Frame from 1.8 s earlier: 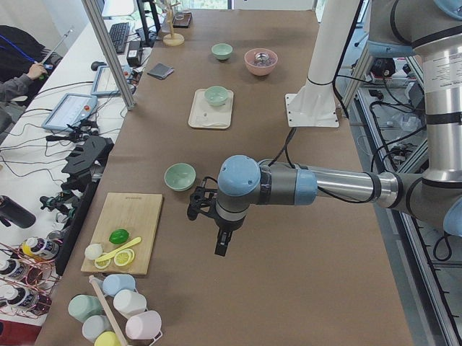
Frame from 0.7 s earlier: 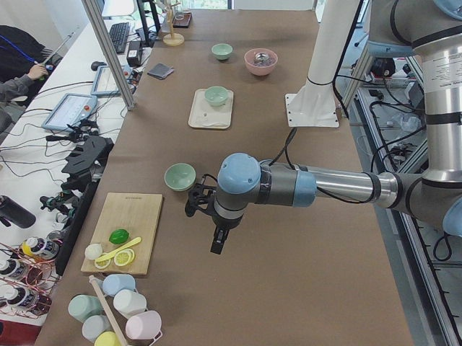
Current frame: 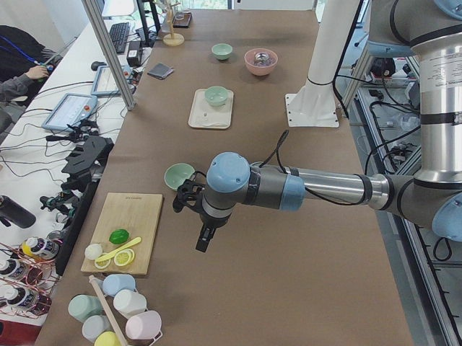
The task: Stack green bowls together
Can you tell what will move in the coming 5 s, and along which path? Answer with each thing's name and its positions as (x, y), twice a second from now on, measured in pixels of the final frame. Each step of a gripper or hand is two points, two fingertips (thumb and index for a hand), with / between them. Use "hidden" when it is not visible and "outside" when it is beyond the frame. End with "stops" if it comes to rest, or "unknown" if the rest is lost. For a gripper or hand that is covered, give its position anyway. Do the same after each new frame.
green bowl: (180, 177) hidden hidden hidden hidden (180, 177) (180, 177) (180, 177) (180, 177) (179, 167) (177, 156)
hand on the left: (45, 67)/(48, 73) (37, 62)/(43, 68) (28, 57)/(37, 63) (20, 52)/(32, 58) (27, 56)/(37, 62) (35, 60)/(41, 66) (38, 62)/(43, 68) (38, 62)/(43, 68) (31, 59)/(38, 64) stops
robot's left gripper: (202, 246)/(214, 220) (198, 255)/(211, 229) (189, 239)/(200, 215) (185, 214)/(190, 192) (179, 202)/(182, 182) (178, 199)/(181, 180) (181, 196)/(185, 179) (180, 197)/(185, 180) (180, 196)/(184, 180) (181, 189)/(182, 186) (177, 175)/(177, 175)
robot's right gripper: (237, 2)/outside (235, 4)/outside (233, 10)/(231, 5) (227, 19)/(228, 14) (226, 24)/(227, 18) stops

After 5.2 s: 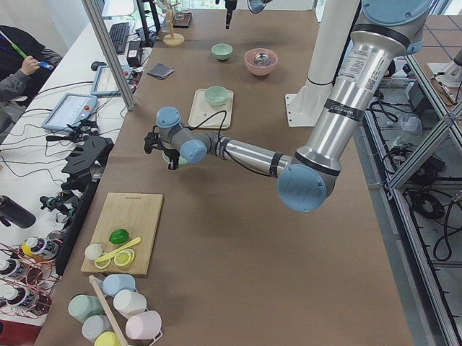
green bowl: (177, 152) (190, 123) (203, 94) (208, 90) (211, 90) (215, 90) stops
robot's left gripper: (176, 167)/(176, 166) (189, 131)/(189, 130) (208, 102)/(208, 101) (216, 94)/(216, 93) (217, 96)/(217, 96) (219, 98)/(219, 97) stops

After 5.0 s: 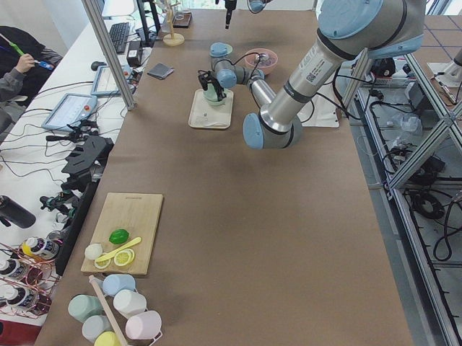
hand on the left: (27, 55)/(35, 61) (29, 56)/(36, 61) (34, 60)/(40, 64) (43, 67)/(47, 72) (46, 74)/(50, 77) stops
hand on the right: outside outside (25, 48)/(27, 53) (27, 40)/(29, 47) (32, 31)/(35, 38) (37, 33)/(40, 41) (41, 39)/(42, 46) (43, 42)/(43, 49) (45, 43)/(45, 50) stops
robot's left gripper: (220, 101)/(219, 100) (220, 100)/(219, 100) (220, 100)/(219, 98) (222, 100)/(217, 88) (222, 107)/(218, 93) (213, 128)/(213, 113) (199, 164)/(205, 146) (199, 171)/(205, 153) stops
robot's right gripper: (226, 28)/(227, 21) (226, 28)/(227, 21) (226, 28)/(227, 21) (226, 28)/(227, 21) (226, 28)/(227, 21) (226, 30)/(228, 23) (223, 37)/(224, 31) (220, 45)/(221, 40) (221, 46)/(222, 43) stops

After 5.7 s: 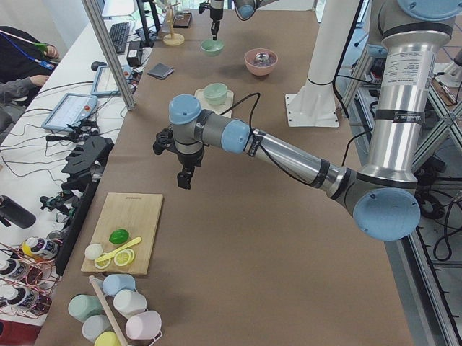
green bowl: (212, 48) (213, 57) (214, 67) (213, 78) (213, 83) (213, 86) stops
robot's left gripper: (188, 187)/(198, 167) (185, 222)/(199, 199) (191, 234)/(206, 211) stops
robot's right gripper: (214, 40)/(214, 40) (211, 42)/(211, 42) (216, 58)/(217, 57) (217, 71)/(218, 71) (218, 75)/(219, 75) (219, 78)/(219, 78) (217, 83)/(218, 82) stops

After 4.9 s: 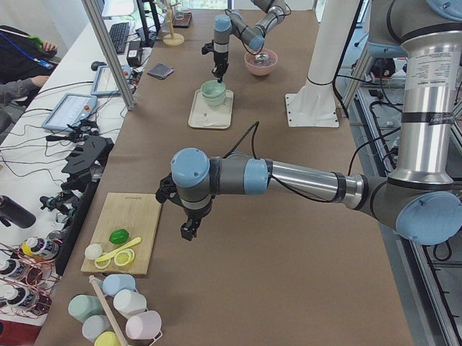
hand on the right: (43, 43)/(45, 50) (43, 44)/(44, 50) (42, 44)/(44, 51) (41, 45)/(43, 52) (37, 37)/(41, 42) (42, 39)/(47, 43) (45, 40)/(49, 45) (47, 41)/(50, 47) (49, 40)/(51, 46) (49, 37)/(51, 42) (49, 37)/(51, 42)
robot's left gripper: (194, 234)/(207, 210) (194, 235)/(208, 210) (194, 234)/(208, 210) (193, 234)/(207, 210) (193, 234)/(207, 210) (196, 236)/(208, 211) (205, 244)/(215, 218) (208, 250)/(217, 224) (205, 249)/(215, 223) (202, 245)/(213, 220) (200, 243)/(212, 218)
robot's right gripper: (218, 83)/(219, 82) (219, 83)/(220, 83) (218, 83)/(219, 83) (215, 83)/(217, 80) (211, 81)/(218, 74) (206, 63)/(211, 56) (213, 37)/(214, 29) (228, 13)/(228, 6) (233, 7)/outside stops

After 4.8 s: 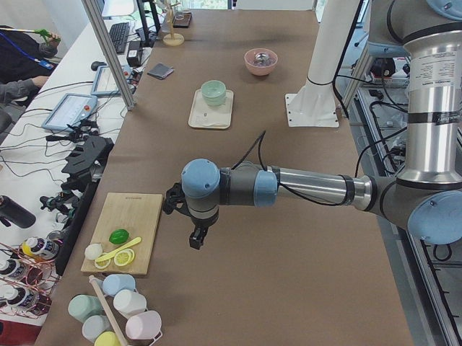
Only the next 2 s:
hand on the right: (49, 35)/(51, 40) (49, 38)/(52, 44) (50, 42)/(52, 48) stops

